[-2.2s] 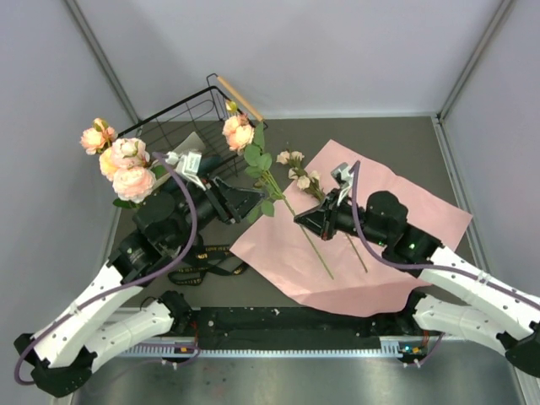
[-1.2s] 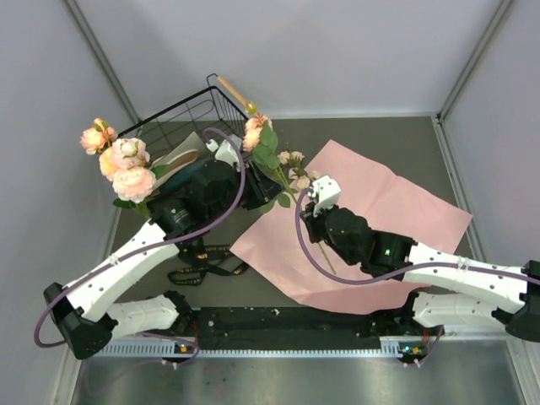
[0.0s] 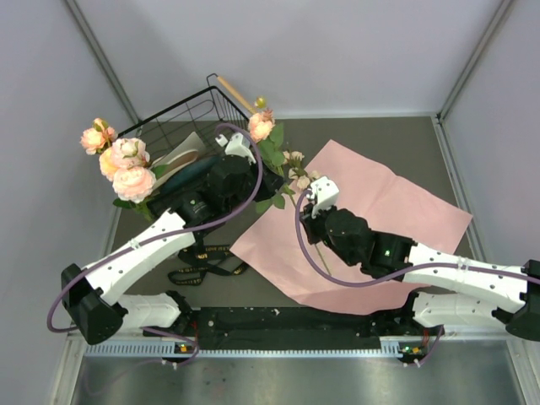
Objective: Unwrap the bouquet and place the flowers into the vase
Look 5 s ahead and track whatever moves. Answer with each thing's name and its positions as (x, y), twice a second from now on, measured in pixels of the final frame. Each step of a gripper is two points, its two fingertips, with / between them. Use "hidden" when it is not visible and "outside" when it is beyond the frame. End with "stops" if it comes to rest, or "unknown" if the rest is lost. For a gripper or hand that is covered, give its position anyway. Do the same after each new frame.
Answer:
peach peony stem: (277, 167) (261, 149) (84, 153) (51, 175) (59, 160) (70, 152) (66, 153) (83, 155) (84, 165) (79, 176) (91, 184)
robot's left gripper: (283, 179)/(283, 179) (267, 175)/(267, 175) (132, 183)/(132, 183) (88, 200)/(88, 200) (78, 185)/(78, 185) (97, 170)/(97, 170) (94, 171)/(94, 171) (97, 170)/(97, 170) (110, 181)/(110, 181) (107, 191)/(107, 191) (116, 199)/(116, 199)
robot's right gripper: (299, 214)/(299, 214) (315, 215)/(341, 202) (331, 213)/(358, 202) (327, 214)/(355, 203) (326, 215)/(354, 203) (329, 216)/(357, 204) (328, 216)/(356, 205) (324, 218)/(352, 206) stops

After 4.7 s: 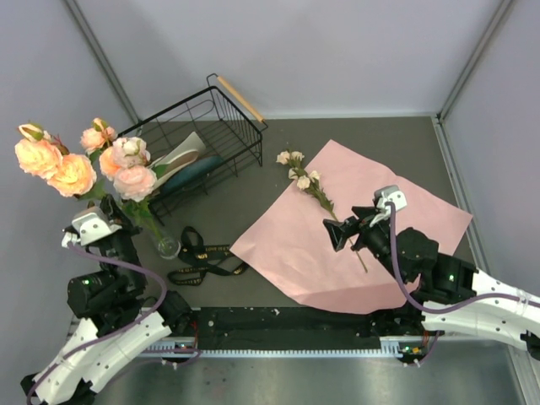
peach peony stem: (84, 179) (96, 192) (104, 203) stops
cream rose stem: (316, 193) (316, 193) (316, 193) (316, 193) (316, 193) (316, 193) (316, 193) (317, 191) (320, 172) (293, 164) (279, 176)
robot's left gripper: (108, 195)/(108, 195) (121, 203)/(121, 203) (108, 217)/(135, 202) (86, 214)/(117, 204) (128, 192)/(152, 221) (259, 195)/(278, 218) (259, 203)/(279, 222) (260, 203)/(279, 221) (261, 201)/(283, 217) (245, 192)/(265, 202) (251, 188)/(264, 192)
robot's right gripper: (324, 219)/(351, 207) (325, 221)/(352, 209) (322, 223)/(348, 211) (316, 221)/(341, 214) (317, 227)/(340, 223) (333, 226)/(347, 223) (335, 219)/(343, 217) (335, 221)/(338, 221) (335, 201)/(335, 201) (312, 222)/(312, 222) (306, 231)/(306, 231)

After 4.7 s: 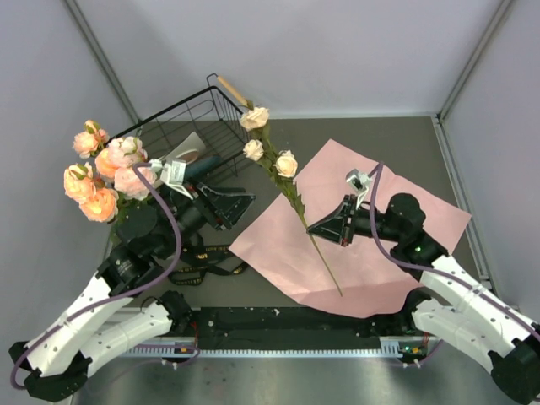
cream rose stem: (281, 175) (277, 176) (274, 177) (267, 176) (212, 168) (101, 172) (61, 186) (67, 180) (61, 180) (55, 180) (94, 178)
robot's left gripper: (245, 189)/(256, 193) (262, 187)/(276, 192) (270, 182)/(277, 185) (275, 183)/(276, 183) (235, 175)/(235, 175) (114, 174)/(114, 174) (82, 190)/(82, 190) (79, 187)/(79, 187) (75, 185)/(75, 185) (66, 184)/(66, 184) (100, 182)/(100, 182)
robot's right gripper: (307, 229)/(307, 229) (304, 233)/(304, 233) (303, 237)/(303, 236) (302, 239)/(302, 239) (306, 229)/(319, 216) (306, 229)/(322, 220) stops

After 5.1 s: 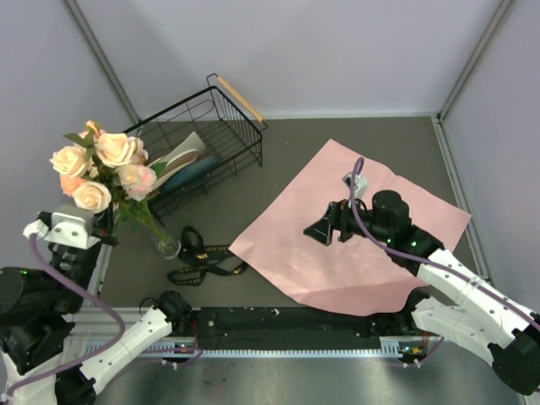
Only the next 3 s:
cream rose stem: (105, 178) (131, 189) (128, 193) (127, 193) (129, 194) (132, 194) (128, 225)
robot's left gripper: (112, 183)/(112, 183) (137, 200)/(137, 200) (134, 206)/(134, 206) (134, 207)/(134, 207) (136, 206)/(137, 206) (115, 208)/(133, 205) (81, 206)/(106, 207)
robot's right gripper: (305, 230)/(320, 222) (304, 230)/(320, 222) (304, 231)/(320, 224) (305, 232)/(320, 224) (305, 233)/(320, 225) (305, 232)/(321, 225) (316, 223)/(336, 216)

